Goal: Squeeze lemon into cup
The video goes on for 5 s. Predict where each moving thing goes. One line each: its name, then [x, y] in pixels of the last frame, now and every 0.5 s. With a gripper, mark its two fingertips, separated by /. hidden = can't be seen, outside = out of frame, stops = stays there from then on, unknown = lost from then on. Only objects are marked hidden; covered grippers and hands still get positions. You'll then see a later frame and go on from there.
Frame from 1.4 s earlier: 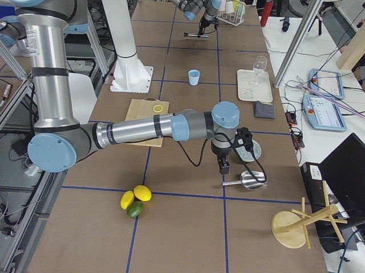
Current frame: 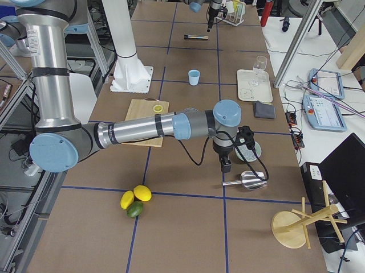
robot's left gripper: [207, 26]/[207, 32] [218, 16]/[218, 22] [222, 6]/[220, 11] outside/[213, 0] outside outside outside stops
robot's right gripper: [219, 151]/[224, 170] [220, 150]/[225, 169] [220, 150]/[225, 169] [220, 152]/[224, 171] [220, 152]/[224, 171] [219, 153]/[224, 172] [219, 154]/[223, 173] [217, 156]/[221, 175] [213, 163]/[216, 183] [203, 174]/[203, 195] [202, 175]/[202, 196]

